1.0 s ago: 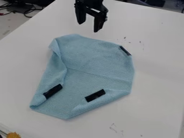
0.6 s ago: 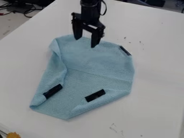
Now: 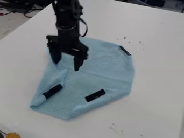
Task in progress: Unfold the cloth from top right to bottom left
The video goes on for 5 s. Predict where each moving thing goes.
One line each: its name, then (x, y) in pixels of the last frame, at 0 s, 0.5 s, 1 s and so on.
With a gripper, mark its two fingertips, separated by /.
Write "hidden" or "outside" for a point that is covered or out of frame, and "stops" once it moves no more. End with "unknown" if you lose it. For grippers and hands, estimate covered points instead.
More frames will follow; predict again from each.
light blue cloth: (83, 74) (83, 74) (83, 74) (83, 74) (83, 75) (83, 75) (79, 75) (72, 76) (67, 79) (64, 80) (60, 81)
black robot gripper: (56, 63)/(76, 71) (51, 76)/(72, 81) (46, 88)/(67, 92) (42, 97)/(63, 100) (44, 93)/(61, 96) (49, 93)/(54, 94) (40, 83)/(43, 83) (25, 84)/(28, 84) (22, 92)/(25, 91) outside outside

